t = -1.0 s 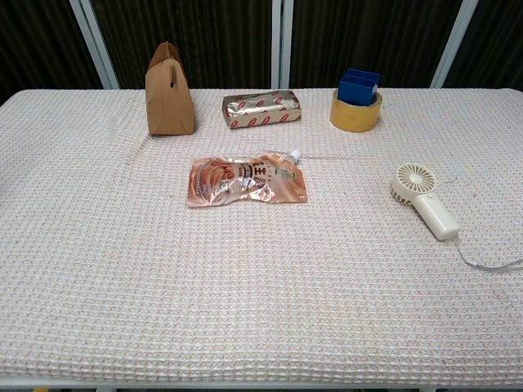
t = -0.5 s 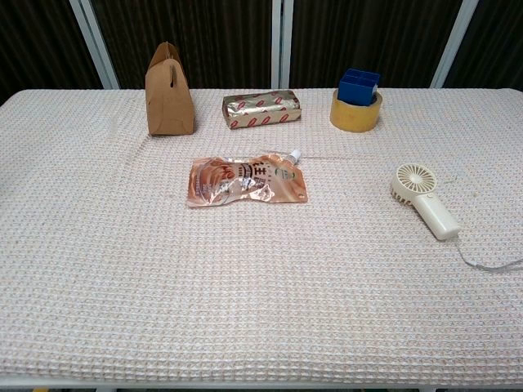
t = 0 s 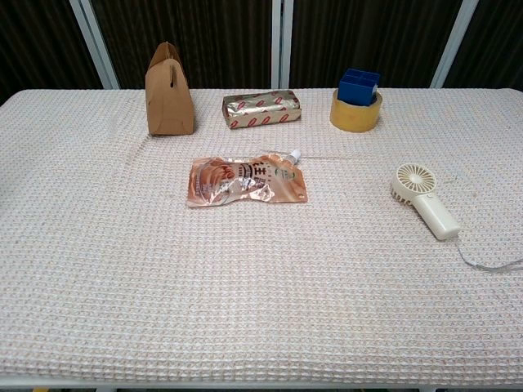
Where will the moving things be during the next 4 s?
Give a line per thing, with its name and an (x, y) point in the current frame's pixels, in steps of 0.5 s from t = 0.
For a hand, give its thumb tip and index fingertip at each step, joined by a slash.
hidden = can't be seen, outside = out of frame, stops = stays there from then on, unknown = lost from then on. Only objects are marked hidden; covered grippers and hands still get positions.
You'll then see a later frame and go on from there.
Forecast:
robot hand: outside outside (512, 216)/(465, 181) (483, 223)/(434, 192) (480, 225)/(431, 194) (479, 231)/(431, 196) (486, 207)/(439, 171) outside outside

